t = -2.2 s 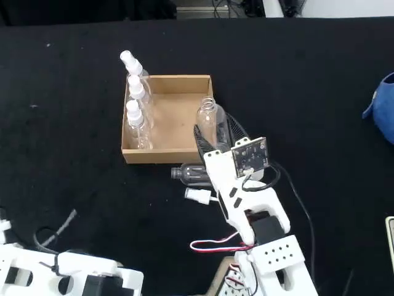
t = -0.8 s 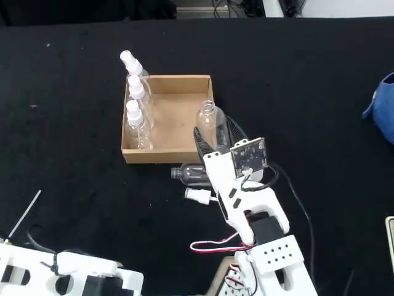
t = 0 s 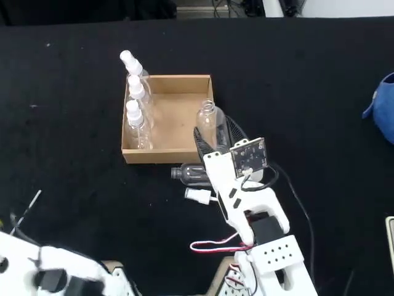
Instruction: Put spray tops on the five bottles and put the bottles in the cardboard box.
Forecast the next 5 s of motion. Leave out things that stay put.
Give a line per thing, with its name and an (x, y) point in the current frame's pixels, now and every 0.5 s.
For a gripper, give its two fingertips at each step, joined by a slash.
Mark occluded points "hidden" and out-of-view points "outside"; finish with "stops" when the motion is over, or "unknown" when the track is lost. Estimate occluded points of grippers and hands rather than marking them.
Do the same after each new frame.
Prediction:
white spray top with tube: (11, 234) (12, 234) (14, 232) (10, 220) (8, 205) (6, 197) (5, 195) (5, 196) (7, 212) stops

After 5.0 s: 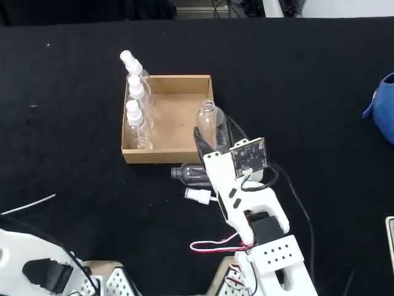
clear plastic bottle: (213, 129) (213, 129) (213, 129) (213, 129) (213, 129) (213, 129) (213, 129) (214, 129) (220, 127) (224, 126) (225, 125)
white spray top with tube: (7, 212) (9, 224) (20, 184) (26, 163) (24, 172) hidden hidden hidden hidden (121, 50) (168, 52)
left gripper: outside outside outside (27, 150)/(48, 159) (22, 159)/(43, 169) outside outside outside outside (110, 28)/(138, 29) (158, 30)/(186, 35)
right gripper: (195, 127)/(225, 115) (195, 127)/(225, 115) (195, 127)/(225, 115) (195, 127)/(225, 115) (195, 127)/(225, 115) (195, 127)/(225, 115) (195, 127)/(225, 115) (196, 127)/(226, 115) (201, 124)/(232, 114) (206, 122)/(237, 113) (206, 121)/(237, 114)

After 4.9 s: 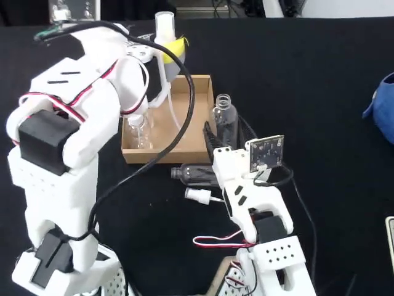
clear plastic bottle: (225, 125) (225, 125) (221, 129) (217, 134) (214, 136) (214, 136) (214, 136) (214, 136) (214, 136) (214, 136) (244, 132)
white spray top with tube: (167, 55) (174, 38) (183, 39) (192, 40) (198, 42) (201, 46) (200, 48) (205, 59) (218, 85) (212, 111) (250, 101)
left gripper: (156, 34)/(185, 38) (163, 15)/(191, 20) (171, 16)/(200, 21) (180, 16)/(209, 22) (187, 18)/(215, 24) (190, 22)/(218, 28) (189, 22)/(218, 30) (196, 36)/(223, 46) (212, 64)/(241, 82) (190, 81)/(257, 129) (99, 85)/(145, 93)
right gripper: (206, 121)/(237, 114) (206, 121)/(237, 114) (202, 125)/(233, 116) (198, 129)/(229, 118) (196, 131)/(227, 120) (196, 131)/(227, 120) (196, 131)/(227, 120) (196, 131)/(227, 120) (196, 132)/(227, 120) (196, 132)/(227, 120) (228, 123)/(263, 115)

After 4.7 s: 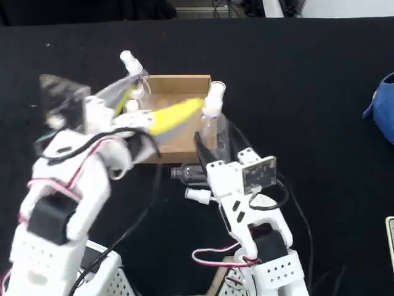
clear plastic bottle: (215, 136) (264, 129) (274, 110) (284, 92) (286, 92) (288, 91) (302, 96) (328, 110) (338, 121) (337, 127) (346, 131)
white spray top with tube: (212, 110) (275, 95) (285, 77) (296, 59) (298, 60) (299, 62) (314, 68) (344, 84) (354, 97) (353, 105) (369, 113)
left gripper: (142, 74)/(204, 101) (71, 92)/(105, 88) (56, 110)/(86, 103) (41, 128)/(67, 118) (41, 129)/(64, 120) (41, 130)/(61, 123) stops
right gripper: (196, 131)/(227, 119) (249, 117)/(287, 112) (259, 100)/(295, 95) (269, 83)/(304, 79) (271, 83)/(305, 80) (274, 83)/(306, 80) (288, 87)/(321, 86) (317, 97)/(349, 101) (328, 106)/(359, 113) (325, 112)/(361, 122) (335, 110)/(376, 130)

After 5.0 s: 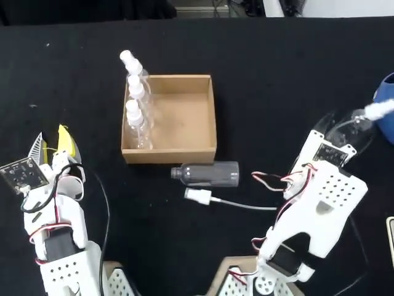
clear plastic bottle: (346, 131) (345, 130) (346, 125) (346, 120) (294, 94) (235, 74) (206, 74) (201, 82) (200, 96) (200, 102) (197, 106)
white spray top with tube: (369, 113) (368, 113) (365, 106) (362, 99) (304, 71) (239, 49) (207, 48) (201, 58) (200, 75) (199, 82) (197, 87)
left gripper: (42, 131)/(60, 125) (42, 131)/(60, 125) (42, 131)/(60, 125) (42, 131)/(60, 125) (42, 131)/(60, 125) (42, 131)/(60, 125) (42, 131)/(60, 125) (42, 131)/(60, 125) (42, 131)/(60, 125) (45, 130)/(63, 124) (58, 144)/(76, 139)
right gripper: (335, 110)/(376, 130) (340, 102)/(381, 125) (339, 99)/(378, 115) (338, 96)/(374, 106) (281, 73)/(316, 74) (219, 55)/(254, 50) (190, 54)/(222, 48) (182, 61)/(213, 54) (182, 75)/(210, 69) (182, 83)/(209, 77) (181, 87)/(206, 81)

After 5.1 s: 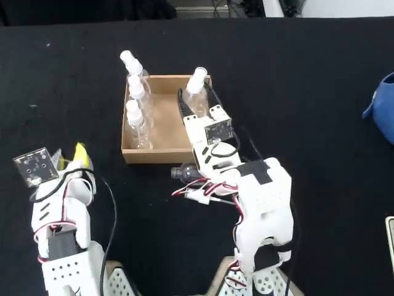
left gripper: (61, 148)/(79, 142) (74, 175)/(91, 171) (81, 196)/(98, 194) (83, 199)/(100, 197) stops
right gripper: (180, 88)/(205, 82) (180, 88)/(205, 82) (180, 88)/(205, 83) (180, 90)/(206, 85) (181, 90)/(207, 85) (181, 89)/(211, 83) (182, 88)/(216, 81) (182, 88)/(219, 81) (180, 91)/(217, 82) (182, 90)/(217, 82) (185, 103)/(206, 99)

